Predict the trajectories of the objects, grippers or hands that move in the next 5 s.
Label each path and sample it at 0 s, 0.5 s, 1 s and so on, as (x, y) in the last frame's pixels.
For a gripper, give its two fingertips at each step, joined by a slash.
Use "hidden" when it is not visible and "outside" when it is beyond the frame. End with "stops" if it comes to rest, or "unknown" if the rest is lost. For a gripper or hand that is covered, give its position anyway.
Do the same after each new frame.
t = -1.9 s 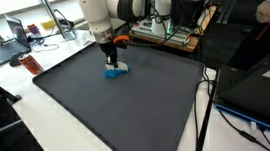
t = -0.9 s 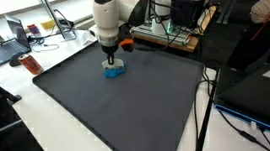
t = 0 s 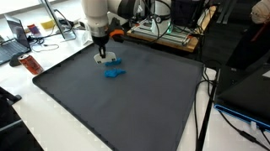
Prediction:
white dough scraper: (105, 58) (106, 50) (112, 44) (115, 41) (114, 44) (113, 47) (110, 50) (101, 54) (97, 55) (97, 52) (99, 49)
gripper: (103, 57)/(103, 58) (104, 49)/(104, 49) (110, 42)/(110, 42) (115, 39)/(115, 40) (114, 44)/(114, 45) (114, 48)/(113, 49) (111, 51)/(111, 52) (103, 55)/(103, 56) (93, 56)/(93, 57) (96, 53)/(96, 54) (99, 49)/(99, 49)

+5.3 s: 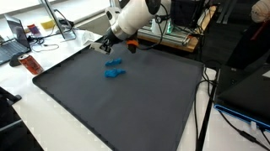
white dough scraper: (101, 48) (105, 46) (109, 44) (112, 45) (114, 46) (116, 48) (117, 50) (116, 52) (115, 55) (116, 56) (117, 54)
gripper: (101, 48)/(101, 48) (103, 44)/(103, 45) (107, 43)/(108, 44) (111, 43)/(111, 44) (112, 44)/(112, 45) (114, 47)/(114, 47) (116, 48)/(116, 49) (114, 50)/(114, 50) (113, 53)/(113, 53) (114, 56)/(114, 56) (116, 55)/(116, 55)

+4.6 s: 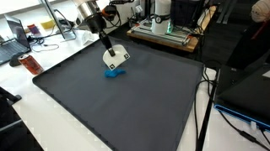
white dough scraper: (116, 57) (117, 54) (113, 50) (110, 47) (109, 50) (110, 52) (110, 54) (107, 57) (101, 61) (100, 61) (101, 58)
gripper: (114, 56)/(114, 56) (116, 54)/(116, 54) (111, 47)/(111, 47) (107, 46)/(107, 45) (107, 49)/(107, 48) (108, 52)/(108, 52) (109, 53)/(109, 53) (106, 57)/(106, 57) (99, 61)/(99, 60) (97, 61)/(98, 61) (99, 58)/(99, 58)

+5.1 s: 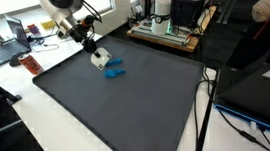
white dough scraper: (101, 58) (102, 55) (103, 53) (105, 50) (106, 49) (107, 50) (109, 51) (110, 55) (111, 60) (112, 66) (112, 69)
gripper: (99, 57)/(100, 57) (100, 54)/(101, 54) (101, 52)/(101, 52) (104, 49)/(104, 49) (104, 47)/(104, 48) (106, 48)/(106, 48) (107, 49)/(108, 49) (110, 52)/(111, 52) (111, 59)/(112, 59) (112, 63)/(113, 63) (112, 66)/(113, 66)

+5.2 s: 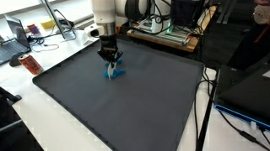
white dough scraper: (112, 70) (112, 71) (111, 72) (109, 74) (104, 74) (104, 66) (104, 60) (104, 57) (104, 55) (103, 57) (103, 58)
blue dough lump: (109, 74) (109, 74) (108, 74) (106, 75) (103, 75) stops
gripper: (112, 67)/(113, 67) (112, 69)/(113, 69) (112, 70)/(112, 70) (109, 72)/(110, 72) (104, 72)/(105, 72) (106, 65)/(107, 66) (102, 56)/(103, 56) (104, 54)/(104, 54) (105, 53)/(106, 54) (104, 56)/(105, 56) (104, 58)/(104, 58)

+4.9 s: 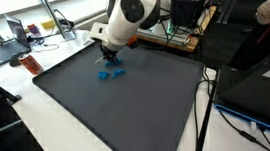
white dough scraper: (103, 58) (102, 58) (100, 59) (97, 59) (94, 57) (97, 56) (108, 52) (117, 54) (124, 56) (121, 59) (116, 64)
gripper: (104, 58)/(104, 58) (102, 57)/(103, 58) (100, 58)/(101, 59) (97, 58)/(97, 59) (94, 56)/(95, 57) (99, 54)/(99, 55) (107, 49)/(108, 50) (116, 52)/(117, 52) (123, 54)/(123, 55) (119, 57)/(119, 57) (113, 62)/(114, 62)

